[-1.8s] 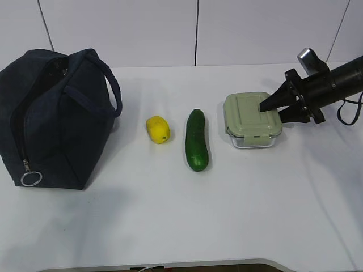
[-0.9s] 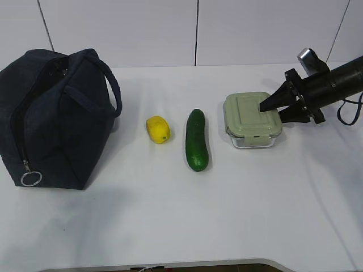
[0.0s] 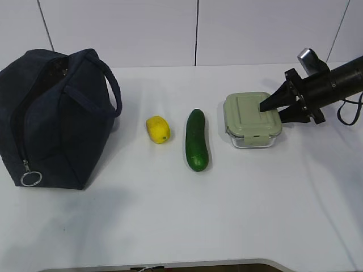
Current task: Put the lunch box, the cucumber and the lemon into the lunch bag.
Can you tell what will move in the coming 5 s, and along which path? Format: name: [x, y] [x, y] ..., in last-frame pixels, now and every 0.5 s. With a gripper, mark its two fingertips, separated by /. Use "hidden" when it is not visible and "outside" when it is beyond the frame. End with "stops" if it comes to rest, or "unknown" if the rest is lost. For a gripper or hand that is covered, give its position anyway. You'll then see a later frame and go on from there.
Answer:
green-lidded lunch box: [252, 120] [252, 120] [252, 119] [255, 118] [254, 112] [239, 102] [229, 78] [203, 62] [179, 56] [163, 53] [143, 52]
robot's left gripper: outside outside outside outside outside outside outside outside outside outside outside/[7, 77]
robot's right gripper: [262, 110]/[271, 120] [262, 110]/[271, 120] [263, 111]/[271, 120] [264, 107]/[273, 117] [265, 98]/[275, 108] [247, 95]/[256, 104] [245, 65]/[254, 77] [213, 51]/[223, 64] [192, 41]/[201, 56] [178, 39]/[187, 55] [157, 36]/[166, 53]

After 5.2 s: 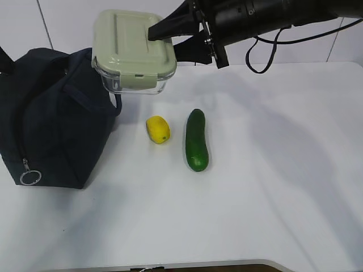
navy lunch bag: [58, 118] [58, 118] [63, 114] [64, 96] [73, 90] [74, 91] [69, 107] [69, 113] stops
green-lidded lunch box: [134, 52] [132, 47] [111, 49] [114, 49] [107, 64] [95, 77] [85, 98] [85, 109] [84, 111] [83, 114] [81, 117]
robot's left gripper: [0, 72]/[13, 69] [15, 84]/[28, 80] [37, 76]/[37, 76] [46, 41]/[46, 41] [71, 39]/[71, 39] [71, 44]/[71, 44] [71, 65]/[71, 65] [74, 72]/[74, 72] stops
robot's right gripper: [152, 37]/[162, 54] [151, 32]/[160, 50] [132, 34]/[143, 53] [136, 26]/[147, 44] [118, 54]/[130, 70] [101, 65]/[113, 81] [92, 88]/[104, 101] [96, 104]/[107, 116] [95, 103]/[107, 117] [88, 99]/[101, 115] [87, 100]/[99, 115]

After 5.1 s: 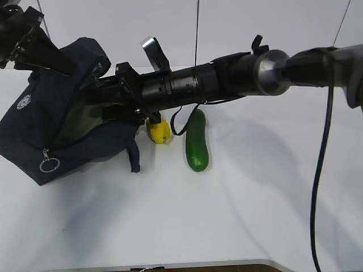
green cucumber: [197, 140] [197, 140] [197, 140] [197, 140] [197, 140] [197, 140] [197, 140] [199, 140] [201, 127] [172, 103] [130, 96]
robot's right gripper: [89, 101]/[102, 115] [102, 103]/[120, 110] [156, 101]/[176, 99] [192, 108]/[214, 105] [185, 105]/[207, 103] [185, 119]/[210, 116] [184, 130]/[208, 128] [185, 136]/[207, 133] [191, 135]/[207, 133] [162, 88]/[179, 90] [117, 90]/[134, 99]

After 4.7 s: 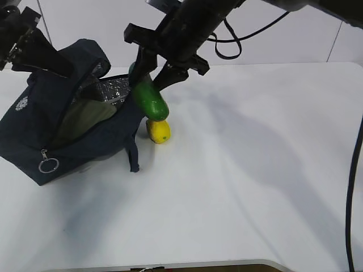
navy lunch bag: [71, 113] [71, 113] [71, 113] [71, 112] [68, 112] [62, 110] [58, 110] stops
green-lidded lunch box: [82, 123] [82, 123] [82, 123] [82, 123] [79, 122] [73, 121] [69, 121] hidden hidden hidden hidden
green cucumber: [147, 92] [116, 98] [100, 104] [97, 108] hidden hidden hidden hidden hidden hidden hidden
robot's left gripper: [73, 74]/[73, 74] [74, 72]/[74, 72] [74, 71]/[74, 71] [74, 71]/[74, 71] [65, 69]/[65, 69] [35, 72]/[35, 72] [26, 75]/[26, 75] [19, 80]/[19, 80] stops
robot's right gripper: [136, 82]/[153, 88] [97, 87]/[113, 97] [93, 75]/[109, 86] [87, 75]/[110, 90] [76, 75]/[100, 90] [84, 83]/[107, 97] [99, 88]/[122, 94] [132, 74]/[155, 72] [143, 89]/[165, 85] [144, 112]/[167, 106] [146, 120]/[168, 112]

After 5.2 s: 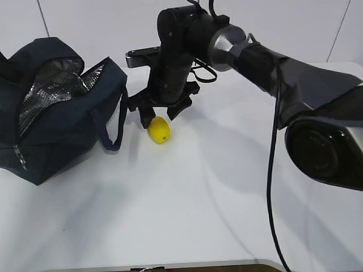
yellow lemon: [158, 129] [159, 130] [156, 120] [134, 89] [90, 83] hidden hidden hidden hidden hidden hidden
robot's left gripper: [19, 79]/[19, 79] [19, 79]/[19, 79] [19, 79]/[19, 79] [18, 79]/[18, 79] [22, 74]/[22, 74] [25, 72]/[25, 72] [25, 72]/[25, 72] [24, 73]/[24, 73] stops
robot's right gripper: [146, 123]/[169, 116] [146, 134]/[169, 127] [147, 133]/[162, 129] [126, 86]/[143, 86] [73, 71]/[91, 79] [59, 84]/[85, 95] [59, 79]/[89, 91] [87, 63]/[117, 70] [91, 64]/[122, 64] [116, 102]/[147, 98] [111, 92]/[143, 95]

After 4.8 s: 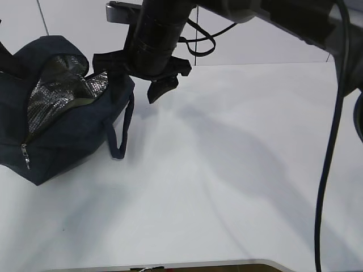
robot's right gripper: [116, 99]/[148, 98] [111, 102]/[142, 106] [97, 98]/[128, 106] [98, 106]/[117, 113] [98, 110]/[116, 115] [94, 108]/[115, 115] [87, 119]/[115, 127] [84, 99]/[113, 107] [85, 90]/[113, 99] [85, 82]/[114, 90] [103, 70]/[127, 76]

